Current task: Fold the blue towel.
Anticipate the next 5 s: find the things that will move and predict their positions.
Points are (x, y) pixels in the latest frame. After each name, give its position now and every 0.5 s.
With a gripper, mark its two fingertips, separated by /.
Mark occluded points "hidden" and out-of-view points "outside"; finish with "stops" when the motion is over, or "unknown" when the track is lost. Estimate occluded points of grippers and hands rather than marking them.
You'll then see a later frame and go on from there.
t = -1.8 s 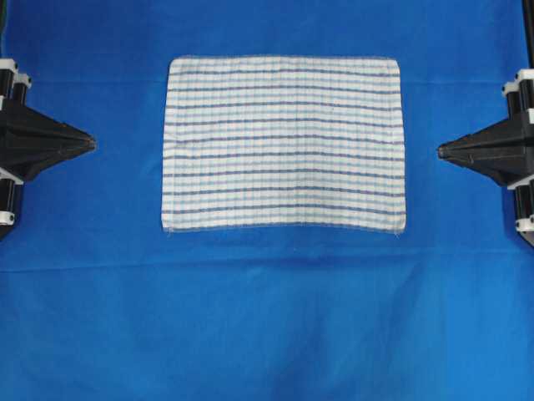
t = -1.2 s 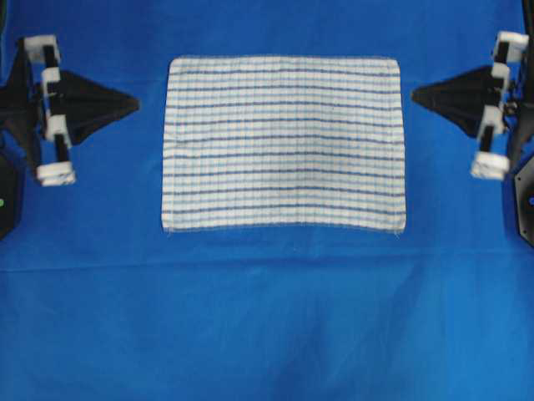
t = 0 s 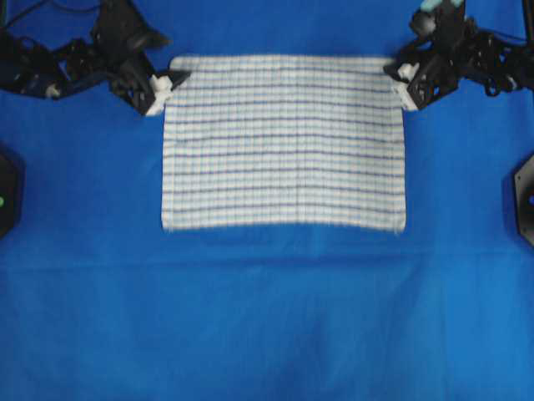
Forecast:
blue-striped white towel: (284, 143) (284, 141) (284, 138) (285, 138) (285, 152) (285, 171) (285, 179) stops
robot's left gripper: (171, 38)/(194, 75) (180, 52)/(183, 56) (181, 54)/(184, 57) (181, 45)/(184, 49) (181, 80)/(183, 84) (170, 130)/(171, 135) (172, 176)/(173, 182) (176, 183)/(176, 188) (175, 166)/(178, 203) (169, 127)/(175, 163) (176, 116)/(184, 150)
robot's right gripper: (381, 74)/(407, 44) (388, 62)/(399, 50) (388, 60)/(399, 48) (395, 50)/(407, 37) (401, 84)/(411, 69) (408, 135)/(415, 119) (403, 173)/(408, 157) (399, 184)/(405, 168) (387, 212)/(398, 172) (392, 160)/(410, 123) (390, 150)/(409, 115)

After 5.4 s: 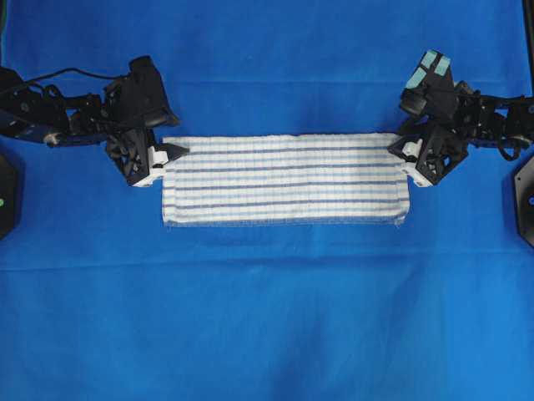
blue-striped white towel: (285, 179) (286, 165) (288, 150) (290, 136) (295, 133) (300, 112) (318, 111) (340, 121) (356, 132) (338, 142) (315, 145)
robot's left gripper: (178, 121)/(187, 153) (177, 134)/(179, 140) (177, 134)/(178, 138) (177, 125)/(178, 130) (180, 137)/(180, 142) (224, 189)/(223, 194) (283, 219)/(283, 224) (335, 225)/(335, 231) (405, 241)/(404, 246) (341, 252)/(341, 257) (296, 253)/(296, 258)
robot's right gripper: (386, 158)/(404, 123) (389, 146)/(396, 131) (388, 140)/(395, 125) (408, 113)/(416, 96) (405, 111)/(414, 93) (373, 27)/(384, 11) outside outside (340, 3)/outside (308, 20)/(318, 4) (275, 20)/(284, 4)

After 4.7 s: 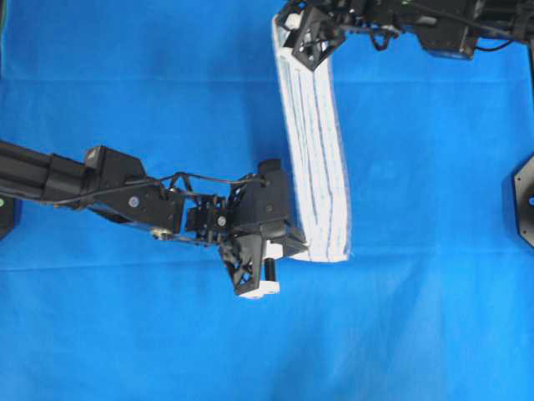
blue-striped white towel: (316, 146) (313, 145) (299, 145) (296, 145) stops
robot's left gripper: (306, 252)/(306, 256) (291, 253)/(291, 257) (287, 257)/(286, 282) (253, 188)/(252, 215) (202, 103)/(205, 131) (195, 87)/(200, 114) (208, 46)/(221, 92) (248, 1)/(271, 45) (263, 14)/(283, 47) (274, 38)/(276, 42) (272, 31)/(274, 35)
robot's right gripper: (275, 18)/(284, 2) (276, 21)/(285, 5) (277, 28)/outside (307, 22)/outside (363, 63)/(381, 22) (368, 87)/(382, 45) (360, 68)/(382, 21) (330, 43)/(357, 6) (319, 50)/(345, 16) (323, 43)/(333, 30) (324, 40)/(333, 27)

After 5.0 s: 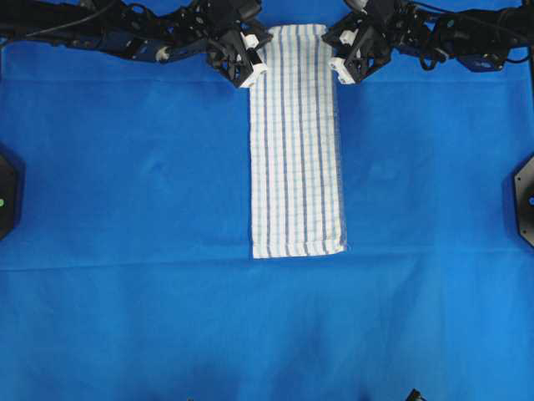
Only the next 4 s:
blue-striped white towel: (297, 141) (297, 134) (297, 153) (297, 177) (298, 187) (298, 190) stops
robot's left gripper: (272, 31)/(274, 35) (278, 10)/(281, 15) (280, 67)/(282, 72) (278, 155)/(278, 160) (273, 210)/(273, 216) (270, 210)/(270, 216) (268, 195)/(267, 225) (213, 172)/(209, 210) (115, 145)/(110, 188)
robot's right gripper: (324, 40)/(333, 28) (334, 26)/(344, 13) (336, 81)/(344, 65) (336, 156)/(341, 138) (340, 206)/(342, 187) (338, 213)/(341, 196) (327, 245)/(332, 201) (357, 228)/(357, 179) (430, 193)/(428, 139)

